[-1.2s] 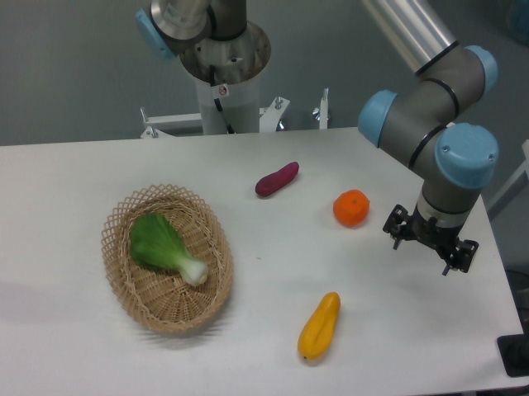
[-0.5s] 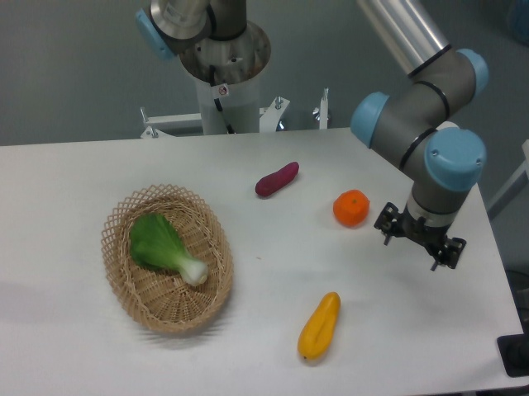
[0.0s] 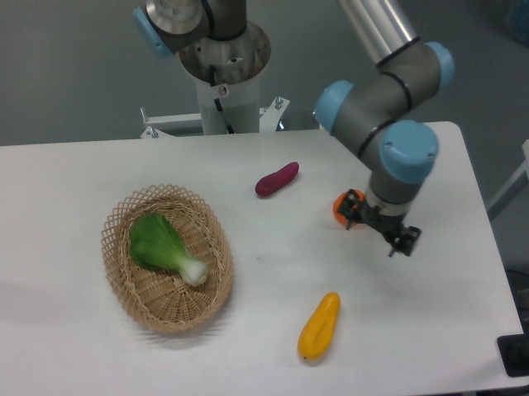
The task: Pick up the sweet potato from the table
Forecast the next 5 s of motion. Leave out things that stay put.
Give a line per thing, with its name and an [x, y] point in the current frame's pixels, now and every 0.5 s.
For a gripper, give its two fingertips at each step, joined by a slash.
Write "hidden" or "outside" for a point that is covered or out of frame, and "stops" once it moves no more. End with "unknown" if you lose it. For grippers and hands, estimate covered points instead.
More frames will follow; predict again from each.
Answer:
purple sweet potato: [277, 180] [277, 180] [277, 180] [277, 180] [277, 180] [277, 180] [280, 181] [298, 185] [326, 192] [366, 210] [401, 230]
gripper: [394, 251]/[354, 227] [327, 223]/[294, 196] [282, 198]/[254, 170] [273, 195]/[246, 168] [273, 196]/[247, 169] [272, 192]/[253, 173] [274, 195]/[261, 183] [280, 196]/[274, 191] [319, 202]/[312, 197] [377, 224]/[369, 219] [405, 246]/[395, 240]

